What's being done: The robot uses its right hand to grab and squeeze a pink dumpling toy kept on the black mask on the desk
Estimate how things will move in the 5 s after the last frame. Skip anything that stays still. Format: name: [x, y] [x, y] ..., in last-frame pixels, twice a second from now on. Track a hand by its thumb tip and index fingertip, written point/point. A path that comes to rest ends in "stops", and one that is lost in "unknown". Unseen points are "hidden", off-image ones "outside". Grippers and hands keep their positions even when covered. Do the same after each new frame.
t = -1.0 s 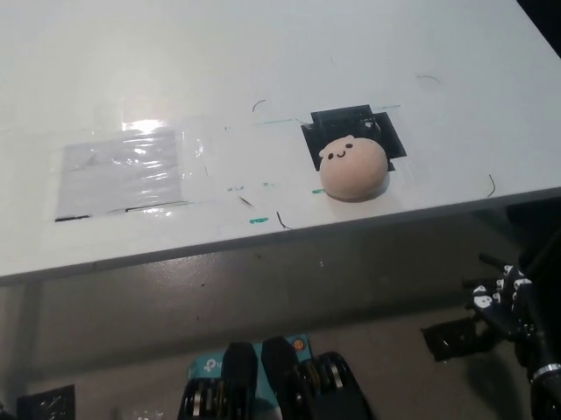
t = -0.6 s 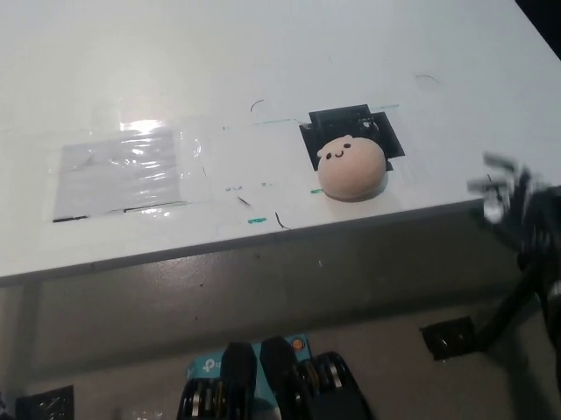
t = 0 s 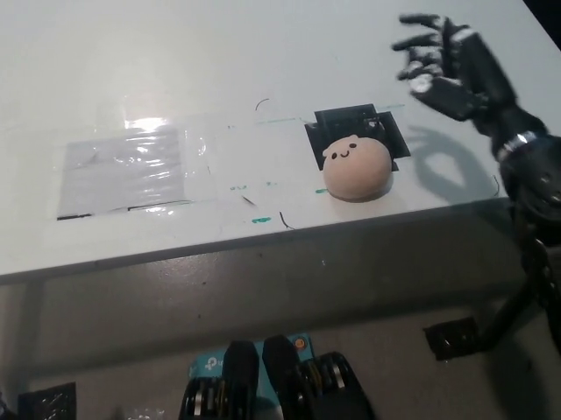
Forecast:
pink dumpling toy: [353, 168] [353, 168] [353, 168] [353, 168] [349, 171] [345, 162] [349, 110] [363, 19] [361, 38] [359, 94] [357, 157]
right hand: [399, 77]/[401, 18] [328, 123]/[324, 45] [329, 167]/[327, 97] [323, 181]/[345, 129] [320, 177]/[334, 135] [314, 163]/[329, 133] [317, 114]/[328, 84] [326, 22]/[331, 0] [325, 40]/[334, 12] [321, 88]/[335, 67] [321, 158]/[332, 124]

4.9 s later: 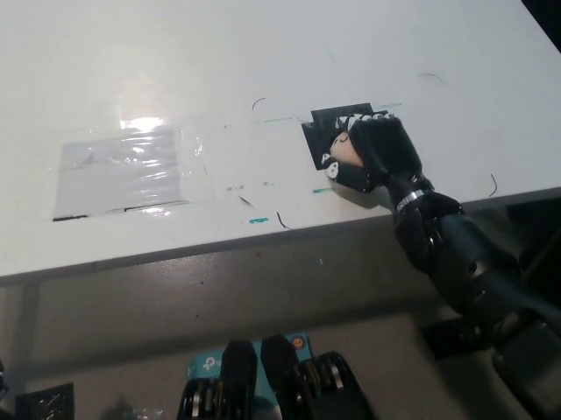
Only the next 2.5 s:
pink dumpling toy: [358, 156] [352, 163] [363, 162] [372, 161] [366, 164] [360, 166]
right hand: [324, 157]/[337, 128] [309, 162]/[313, 109] [303, 174]/[312, 101] [318, 183]/[337, 92] [401, 213]/[420, 141] [472, 247]/[482, 207]

